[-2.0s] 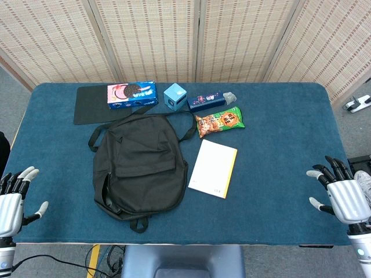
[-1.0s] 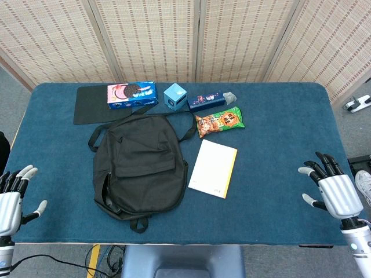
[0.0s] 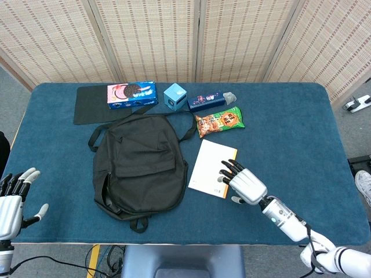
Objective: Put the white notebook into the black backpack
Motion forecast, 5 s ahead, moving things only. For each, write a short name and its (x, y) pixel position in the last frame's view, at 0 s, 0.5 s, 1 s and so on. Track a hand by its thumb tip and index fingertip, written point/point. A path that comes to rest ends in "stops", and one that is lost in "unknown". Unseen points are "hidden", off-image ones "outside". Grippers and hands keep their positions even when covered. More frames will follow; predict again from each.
white notebook: (213, 169) (213, 169) (213, 169) (212, 168) (211, 166) (209, 158) (208, 155) (208, 154) (210, 152) (221, 147) (235, 141)
left robot hand: (47, 205)/(39, 172) (47, 206)/(39, 173) (47, 207)/(39, 174) (47, 207)/(39, 174) (46, 207)/(39, 175) (47, 207)/(39, 175) (48, 207)/(40, 175) (48, 206)/(40, 174) (51, 201)/(45, 169) (68, 194)/(70, 162) (94, 198)/(104, 168)
right robot hand: (232, 198)/(219, 180) (230, 197)/(216, 179) (227, 197)/(213, 179) (224, 196)/(210, 179) (220, 194)/(205, 178) (215, 186)/(203, 174) (211, 180)/(199, 167) (210, 177)/(200, 163) (214, 172)/(208, 160) (230, 159)/(226, 147) (248, 150)/(245, 138)

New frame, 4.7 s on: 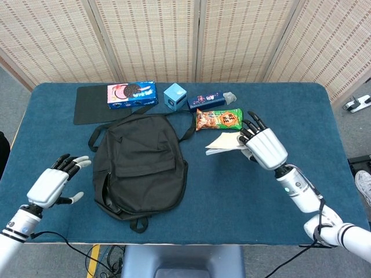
white notebook: (230, 143) (240, 140) (250, 137) (250, 139) (250, 140) (249, 140) (235, 148) (199, 169) (159, 189) (142, 192) (143, 187)
left robot hand: (82, 193)/(90, 162) (103, 202)/(117, 173) (123, 210)/(142, 182) (128, 208)/(143, 181) (130, 200)/(138, 184) (129, 186)/(131, 178) (123, 166)/(123, 157) (119, 151)/(119, 140) (121, 145)/(120, 135) (122, 144)/(120, 134) (119, 145)/(117, 135)
right robot hand: (242, 151)/(239, 139) (253, 150)/(251, 137) (264, 148)/(262, 136) (263, 150)/(262, 137) (263, 151)/(262, 137) (262, 151)/(262, 138) (251, 163)/(250, 150) (218, 184)/(214, 173) (176, 199)/(168, 189) (153, 199)/(143, 190) (154, 195)/(145, 187)

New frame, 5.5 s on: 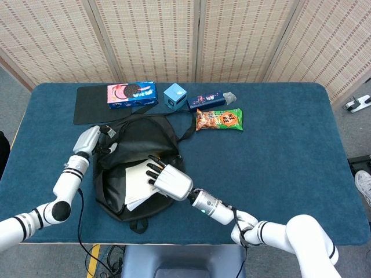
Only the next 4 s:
white notebook: (146, 182) (148, 179) (145, 176) (143, 174) (143, 175) (144, 175) hidden hidden hidden
left robot hand: (116, 144)/(114, 134) (112, 143)/(110, 133) (113, 144)/(111, 134) (114, 147)/(112, 137) (110, 148)/(109, 139) (108, 157)/(108, 145) (103, 166)/(104, 148) (80, 172)/(77, 149) (60, 182)/(54, 156)
right robot hand: (158, 191)/(148, 182) (166, 186)/(157, 176) (162, 185)/(152, 174) (157, 182)/(148, 172) (160, 183)/(146, 168) (191, 181)/(170, 161) (232, 180)/(212, 155) (270, 180)/(260, 155) (300, 185)/(294, 160)

